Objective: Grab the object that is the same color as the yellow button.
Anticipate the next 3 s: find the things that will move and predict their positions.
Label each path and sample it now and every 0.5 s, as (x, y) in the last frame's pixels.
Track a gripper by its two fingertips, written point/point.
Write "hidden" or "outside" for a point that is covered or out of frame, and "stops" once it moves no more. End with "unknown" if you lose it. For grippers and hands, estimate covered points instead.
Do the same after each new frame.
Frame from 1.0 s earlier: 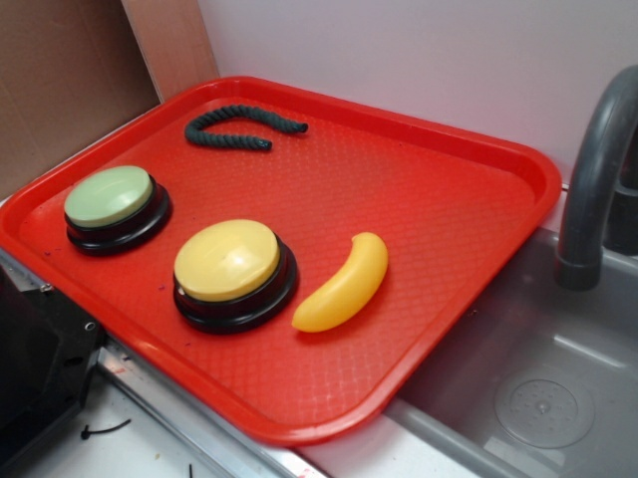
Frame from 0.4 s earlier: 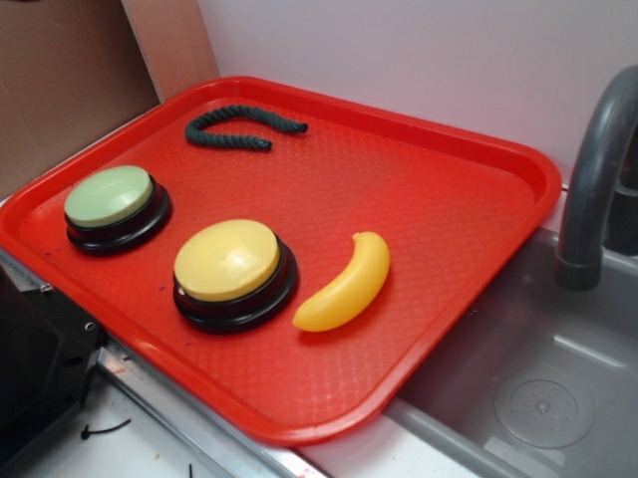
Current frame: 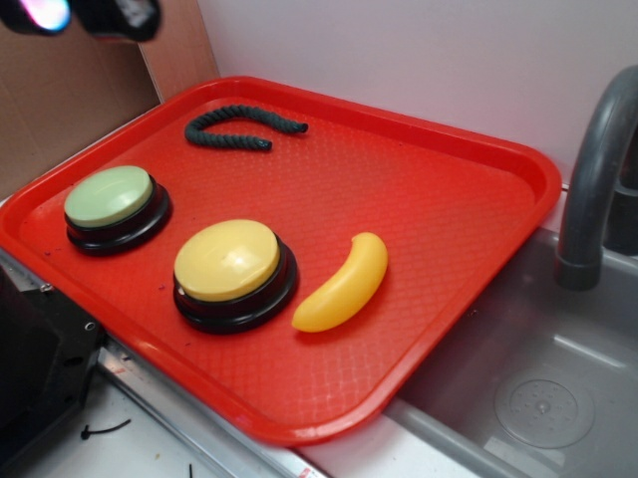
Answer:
yellow toy banana: (348, 287) (348, 287) (348, 287) (348, 287) (340, 277) (318, 227) (309, 123)
robot's right gripper: (84, 41)/(155, 46) (249, 146)/(335, 152) (321, 230)/(402, 255) (349, 257)/(421, 292) (364, 273)/(416, 296) (339, 228)/(388, 242) (291, 64)/(348, 58)

